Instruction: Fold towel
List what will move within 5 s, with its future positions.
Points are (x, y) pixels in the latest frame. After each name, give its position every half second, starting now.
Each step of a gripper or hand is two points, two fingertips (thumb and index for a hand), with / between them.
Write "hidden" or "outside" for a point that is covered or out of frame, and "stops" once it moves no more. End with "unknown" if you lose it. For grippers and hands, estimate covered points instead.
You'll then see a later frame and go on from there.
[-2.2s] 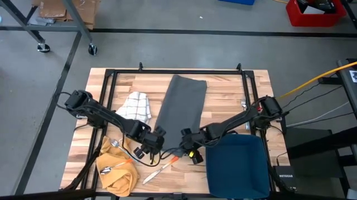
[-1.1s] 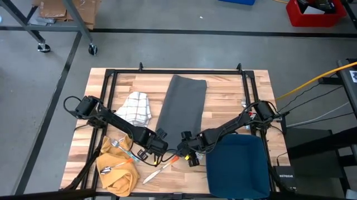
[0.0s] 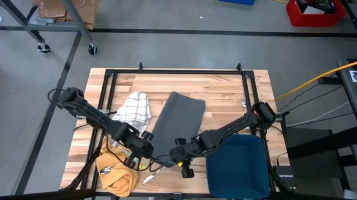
gray towel: (176, 129) (178, 124) (179, 120) (179, 119) (178, 119) (178, 119) (178, 119) (178, 119) (177, 119) (176, 120) (168, 136)
robot's left gripper: (146, 155)/(146, 155) (159, 137)/(159, 137) (163, 119)/(163, 119) (164, 115)/(164, 116) (165, 112)/(165, 116) (156, 126)/(155, 129) (156, 135)/(153, 141) (159, 132)/(155, 139) (157, 131)/(154, 138) (155, 137)/(154, 137) (144, 151)/(144, 151)
robot's right gripper: (175, 164)/(175, 163) (183, 143)/(183, 143) (188, 134)/(188, 134) (190, 127)/(191, 123) (190, 129)/(191, 122) (182, 145)/(183, 138) (183, 151)/(183, 144) (185, 153)/(185, 146) (185, 151)/(185, 145) (184, 149)/(184, 148) (180, 161)/(180, 161)

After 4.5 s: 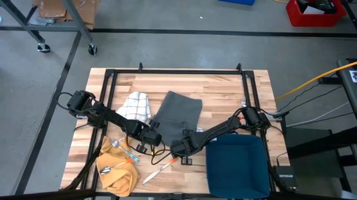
gray towel: (176, 120) (168, 136) (162, 147) (164, 137) (165, 133) stops
robot's left gripper: (155, 137)/(154, 137) (144, 151)/(144, 151) (139, 169)/(139, 169) (147, 147)/(147, 148) (149, 133)/(149, 133) (151, 124)/(151, 125) (148, 118)/(149, 124) (150, 109)/(152, 115) (151, 111)/(154, 116) stops
robot's right gripper: (184, 149)/(184, 148) (180, 161)/(180, 161) (180, 172)/(180, 172) (179, 148)/(179, 147) (183, 134)/(183, 134) (183, 127)/(183, 126) (182, 130)/(183, 122) (176, 133)/(178, 125) (170, 134)/(171, 126) stops

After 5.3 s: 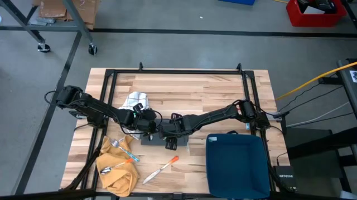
gray towel: (164, 132) (164, 132) (164, 132) (164, 132) (165, 132) (168, 126) (178, 109) (185, 106) (201, 107) (203, 105) (204, 103)
robot's left gripper: (151, 114)/(154, 119) (151, 114)/(154, 119) (152, 118)/(155, 122) (142, 124)/(143, 130) (139, 122)/(140, 128) (140, 120)/(140, 126) (140, 119)/(141, 125) (140, 119)/(141, 125) (140, 119)/(141, 125) (140, 118)/(141, 124) (140, 116)/(141, 122)
robot's right gripper: (168, 136)/(169, 128) (168, 136)/(169, 128) (167, 138)/(170, 130) (164, 135)/(165, 127) (164, 138)/(165, 131) (169, 130)/(170, 123) (179, 110)/(182, 104) (184, 109)/(187, 103) (200, 109)/(202, 103) (202, 106)/(204, 99) (197, 100)/(200, 93)

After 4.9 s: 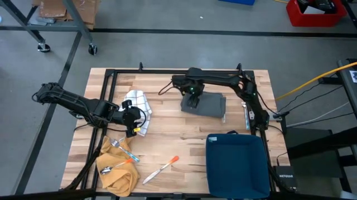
robot's right gripper: (197, 100)/(200, 93) (199, 96)/(202, 89) (206, 83)/(210, 75) (216, 79)/(221, 71) (204, 97)/(208, 93) (195, 106)/(200, 103) (190, 104)/(194, 102) (194, 101)/(196, 100) (210, 104)/(210, 104) (223, 102)/(223, 101) (217, 100)/(218, 100)

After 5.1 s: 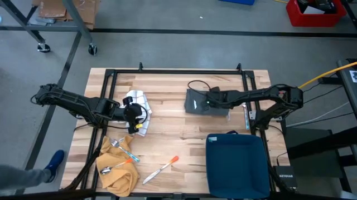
gray towel: (207, 103) (207, 102) (215, 100) stops
white checkered towel: (134, 113) (134, 113) (134, 113) (134, 113) (134, 113) (135, 113) (135, 113) (135, 113) (136, 113) (144, 117) (155, 115)
human hand: outside (20, 129)/(23, 136) (42, 104)/(45, 109) (62, 81)/(62, 87) (75, 48)/(74, 53) (114, 36)/(112, 41) (153, 23)/(150, 28) (192, 11)/(188, 16) (232, 9)/(228, 13) (270, 11)/(265, 14) (287, 11)/(282, 13)
robot's left gripper: (142, 112)/(143, 118) (141, 112)/(142, 118) (141, 112)/(142, 118) (141, 112)/(142, 118) (141, 112)/(143, 118) (128, 110)/(131, 115) (130, 114)/(133, 119) (131, 114)/(134, 119) (132, 114)/(133, 115) (144, 115)/(144, 115) (150, 105)/(150, 105)
robot's right gripper: (212, 101)/(212, 101) (205, 105)/(206, 105) (214, 102)/(214, 102) (216, 102)/(216, 102) (207, 97)/(207, 97) (200, 99)/(200, 99) (198, 101)/(198, 101) (196, 100)/(196, 100) stops

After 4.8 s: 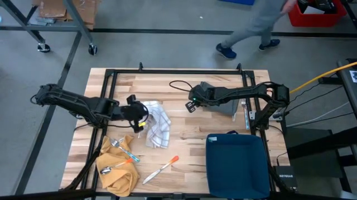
white checkered towel: (154, 123) (155, 101) (155, 91) (158, 98) (161, 102) stops
robot's left gripper: (149, 112)/(149, 112) (150, 81)/(150, 81) (150, 75)/(150, 75) (160, 82)/(160, 82) (158, 73)/(158, 73) (159, 73)/(159, 73) (158, 75)/(158, 75) (159, 75)/(159, 76) (160, 79)/(160, 80) stops
robot's right gripper: (194, 100)/(195, 100) (192, 99)/(192, 99) (181, 95)/(181, 95) (180, 95)/(180, 94) (172, 103)/(172, 103) (172, 111)/(172, 111) (171, 114)/(173, 111) (172, 117)/(175, 112) (163, 123)/(166, 119) (162, 117)/(165, 114) (163, 114)/(167, 112)

